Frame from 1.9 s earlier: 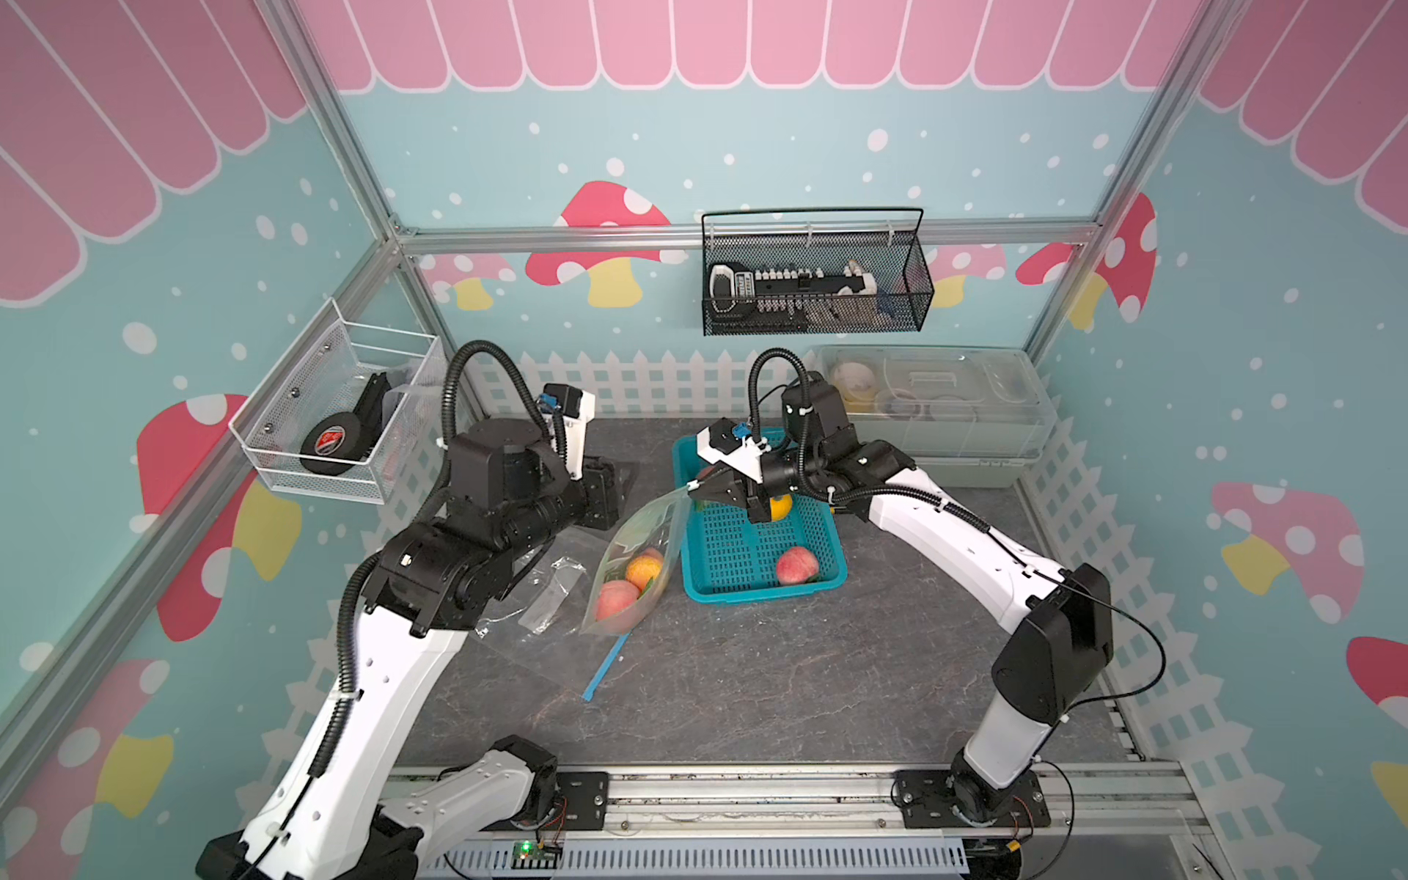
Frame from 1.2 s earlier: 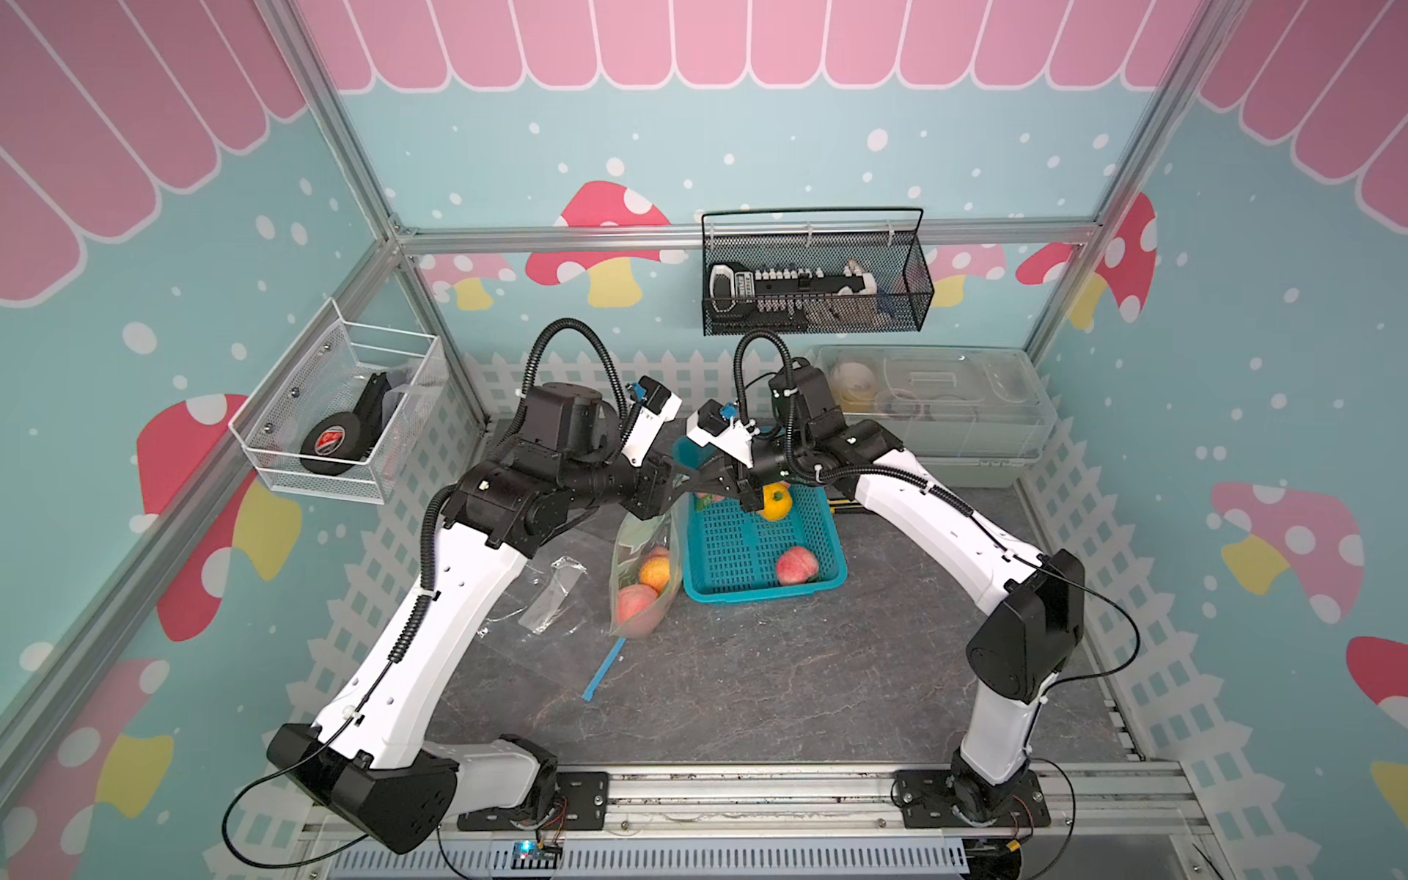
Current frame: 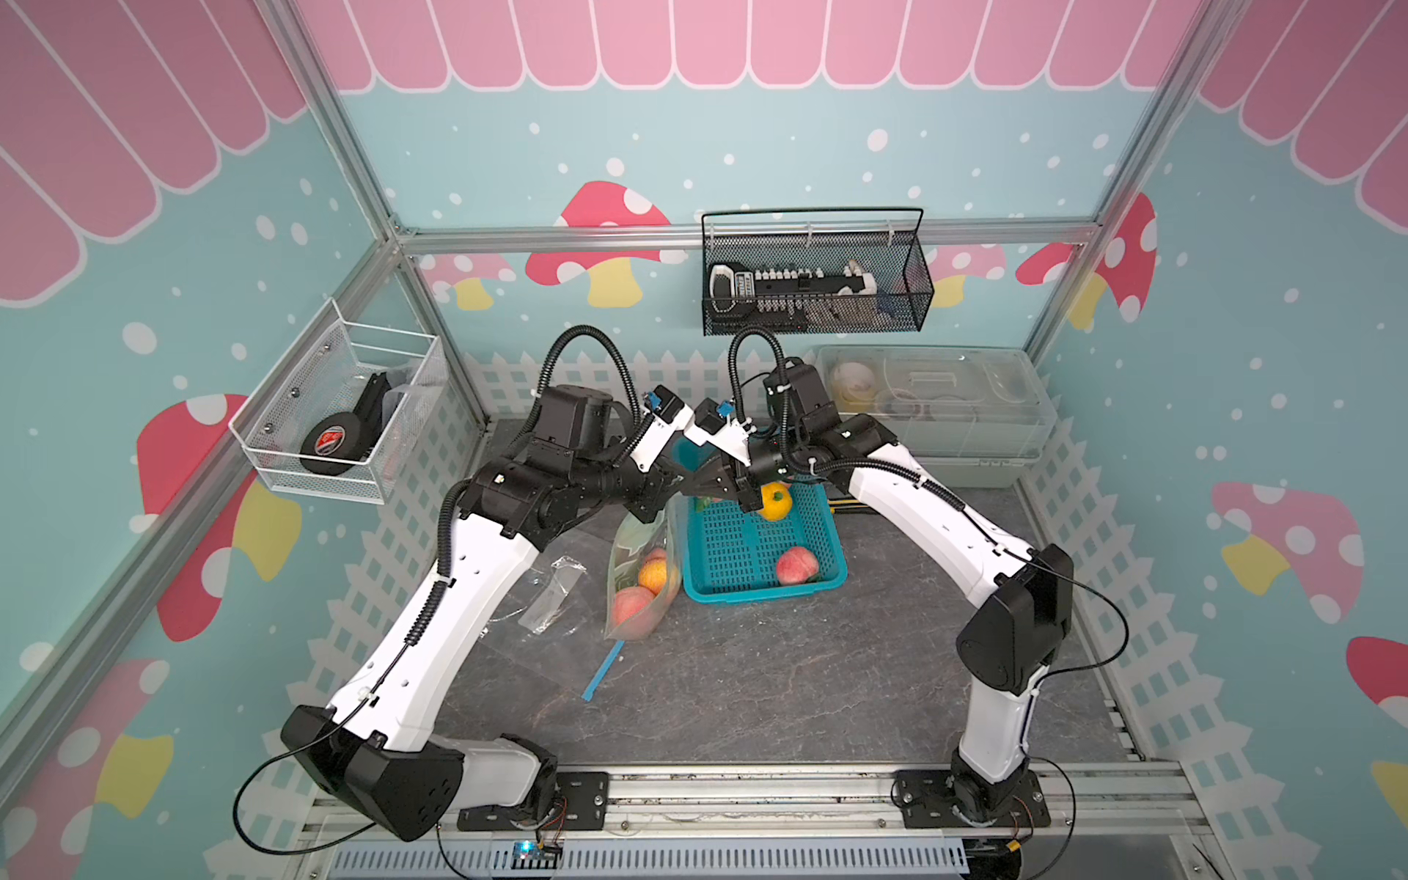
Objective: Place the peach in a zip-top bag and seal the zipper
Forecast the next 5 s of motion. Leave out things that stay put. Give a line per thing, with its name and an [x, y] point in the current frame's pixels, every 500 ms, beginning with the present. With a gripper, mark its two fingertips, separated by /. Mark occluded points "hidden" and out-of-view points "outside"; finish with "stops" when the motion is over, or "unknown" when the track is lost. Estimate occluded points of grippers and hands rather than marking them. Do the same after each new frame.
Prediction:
green-zipper bag of peaches: [640, 570] [640, 570] [635, 569] [624, 560] [620, 546] [619, 530] [624, 515] [630, 500] [630, 489] stops
robot's left gripper: [683, 473]/[690, 478] [686, 478]/[688, 480] [679, 477]/[681, 478] [660, 471]/[661, 472] [643, 467]/[645, 468] [633, 463]/[635, 464] [622, 460]/[624, 460] [611, 457]/[613, 458] [603, 456]/[605, 457] [589, 454]/[593, 455] [583, 453]/[586, 455]
robot's right gripper: [681, 491]/[681, 491] [682, 491]/[682, 490] [678, 487]/[678, 486] [669, 472]/[669, 471] [670, 454]/[671, 454] [675, 437]/[676, 436] [684, 422]/[685, 421] [699, 418]/[700, 418] [710, 412]/[711, 411] stops

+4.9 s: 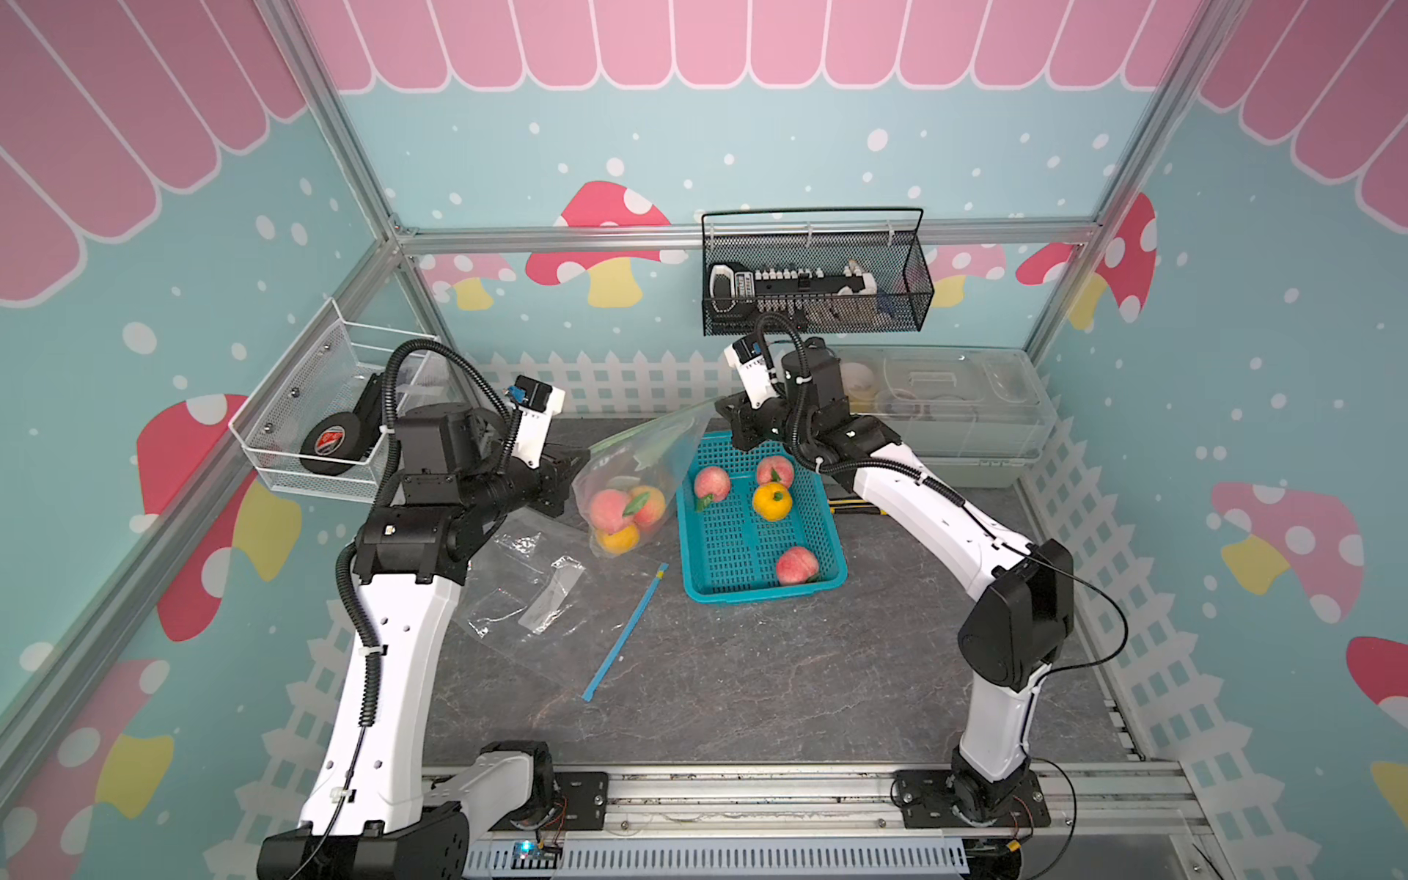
green-zipper bag of peaches: [631, 482] [645, 501] [645, 514] [631, 484] [627, 443] [627, 445] [625, 447] [616, 449] stops
robot's left gripper: [583, 453]/[587, 455] [578, 451]/[593, 458] [587, 451]/[619, 465] [615, 446]/[648, 461] [634, 465]/[638, 466] [609, 440]/[611, 441] [587, 397]/[589, 397] [632, 380]/[633, 379] [584, 399]/[586, 399] [557, 416]/[559, 416] [544, 423]/[545, 423]
robot's right gripper: [718, 405]/[718, 405] [711, 408]/[711, 408] [686, 423]/[686, 423] [674, 427]/[675, 427] [674, 428]/[674, 427] [678, 440]/[705, 415] [732, 443]/[767, 417] [752, 467]/[787, 442] [753, 472]/[788, 447] [759, 480]/[794, 456] [764, 482]/[800, 458]

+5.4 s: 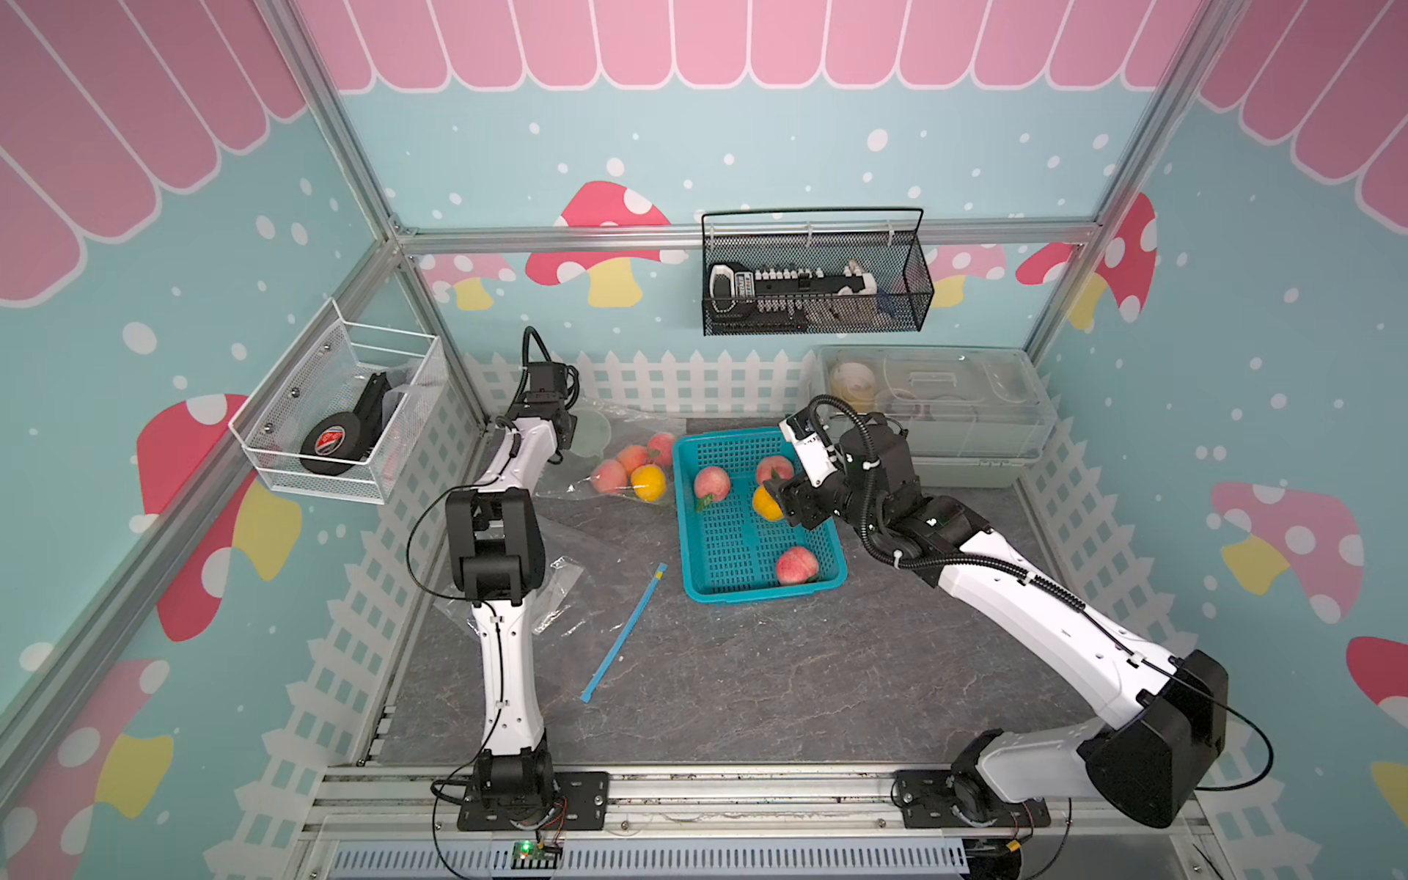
robot's left gripper: [535, 425]/[544, 427] [513, 416]/[556, 426] [519, 411]/[572, 410] [552, 491]/[607, 483] [576, 561]/[629, 550] [603, 593]/[649, 590] [617, 610]/[647, 610] [628, 609]/[641, 609] [636, 605]/[638, 605] [641, 591]/[642, 591] [636, 568]/[638, 568]
robot's right gripper: [765, 483]/[802, 460] [767, 483]/[804, 460] [796, 492]/[837, 472] [840, 509]/[886, 495] [846, 533]/[891, 519] [847, 535]/[893, 520] [848, 538]/[894, 523] [848, 539]/[894, 524] [847, 539]/[892, 524] [844, 541]/[889, 525] [814, 560]/[849, 540]

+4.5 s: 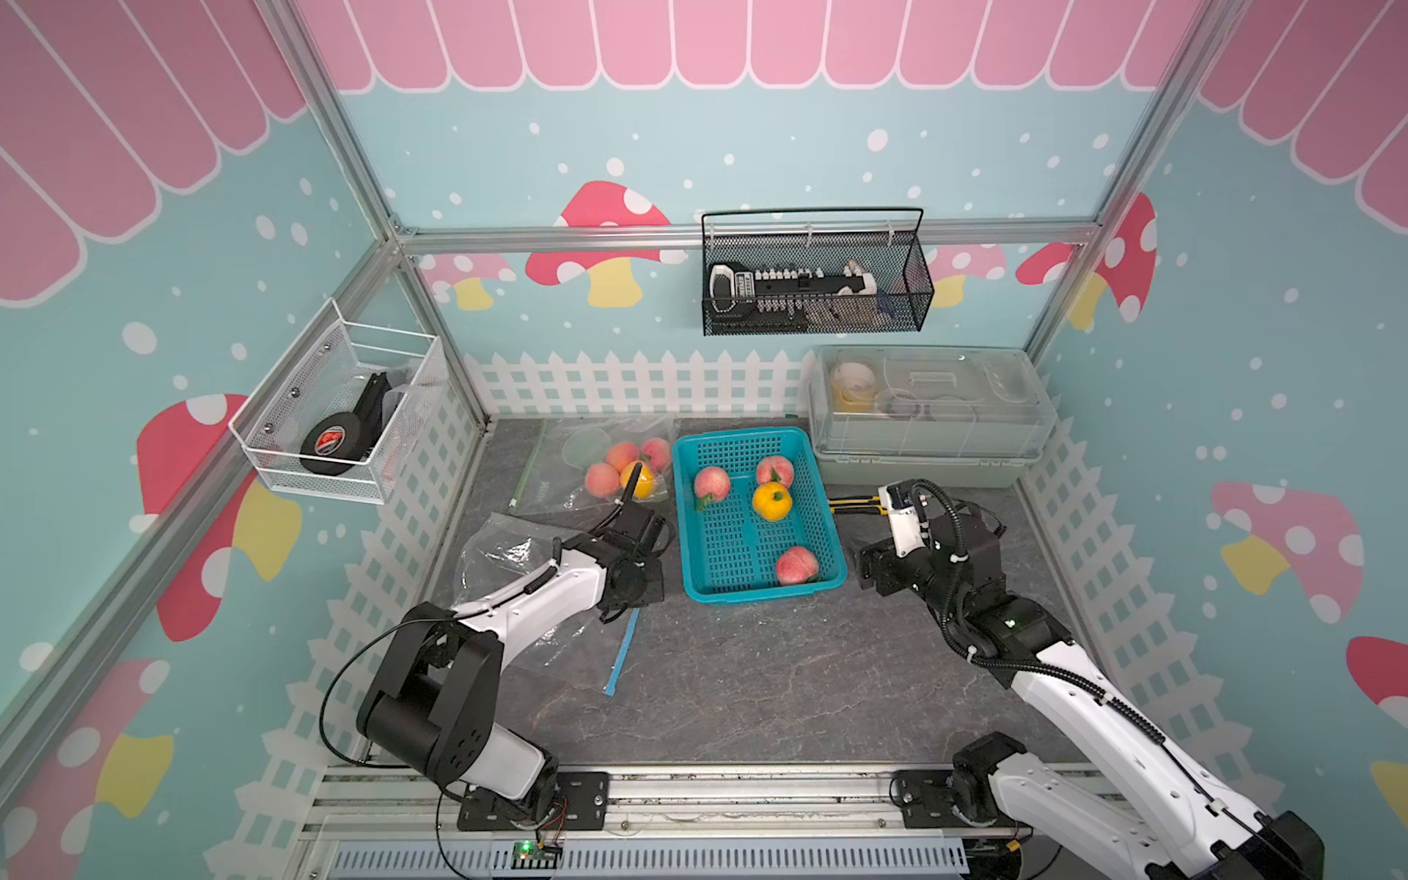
clear bag with blue zipper: [548, 598] [553, 592] [560, 584] [566, 579] [568, 579] [576, 575] [580, 569] [581, 564] [582, 556] [583, 548] [584, 545]
robot's left gripper: [641, 591]/[642, 591] [636, 568]/[638, 568] [635, 550]/[637, 549] [631, 546]/[633, 546] [630, 546]/[631, 545] [634, 544]/[635, 544] [628, 547]/[644, 545] [633, 555]/[653, 554] [634, 555]/[655, 556] [625, 568]/[644, 569] [617, 556]/[633, 557]
robot's right gripper: [844, 541]/[889, 525] [814, 560]/[849, 540] [712, 562]/[737, 537] [644, 560]/[662, 541] [634, 563]/[648, 547] [631, 563]/[640, 554] [636, 556]/[636, 556] [633, 549]/[634, 549] [635, 549]/[635, 548] [630, 534]/[630, 534] [629, 536]/[630, 535]

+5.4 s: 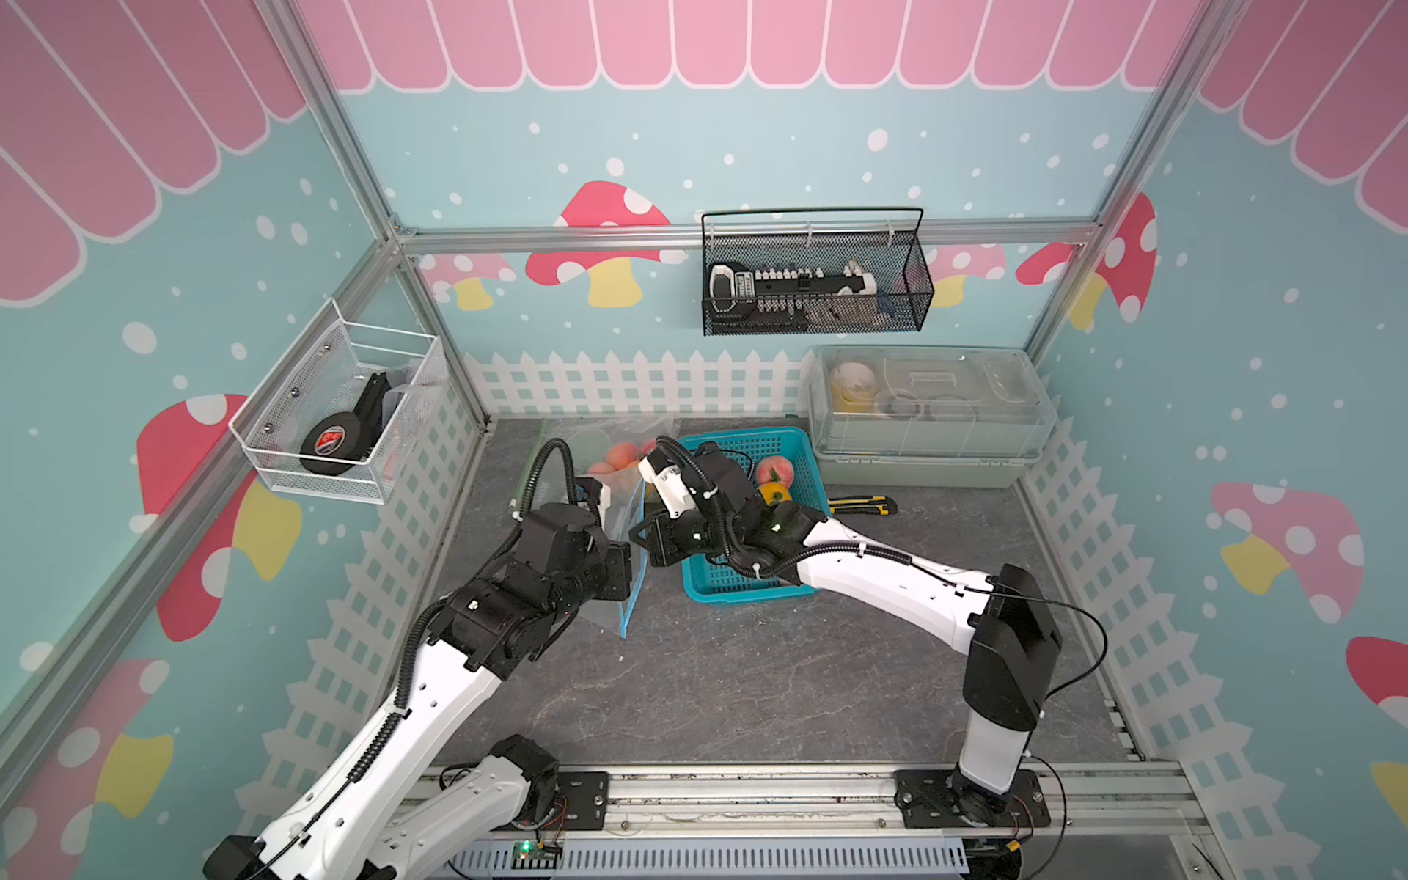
robot's left gripper: [624, 551]/[626, 551] [609, 537]/[610, 537] [628, 534]/[630, 534] [605, 521]/[606, 520] [585, 525]/[587, 525] [598, 528]/[599, 528] stops
robot's right gripper: [631, 535]/[631, 535] [657, 526]/[666, 522] [628, 522]/[651, 513] [654, 523]/[681, 510] [670, 508]/[698, 493] [651, 515]/[683, 494] [689, 494]/[722, 475] [742, 484]/[774, 473] [746, 492]/[782, 478] [752, 504]/[788, 492] [755, 504]/[785, 495]

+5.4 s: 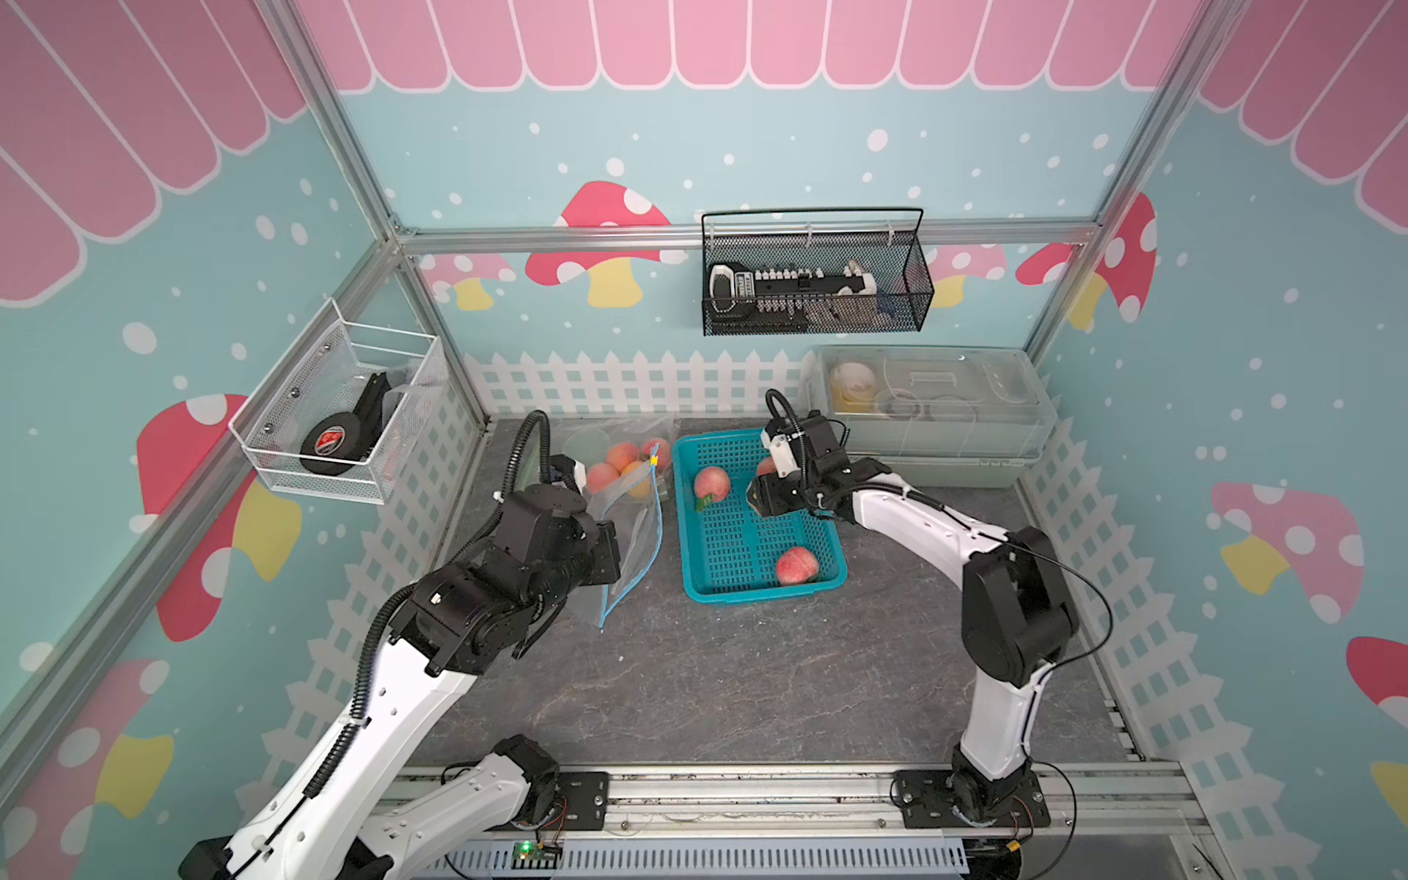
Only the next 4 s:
yellow peach: [768, 493] [723, 476] [679, 487] [645, 500] [644, 514] [623, 545] [596, 581] stops
robot's right gripper: [750, 495]/[779, 488] [718, 467]/[739, 452] [653, 508]/[668, 482] [629, 514]/[648, 488] [627, 532]/[650, 504] [625, 535]/[653, 500] [659, 519]/[693, 484] [738, 491]/[780, 474] [759, 527]/[797, 514]

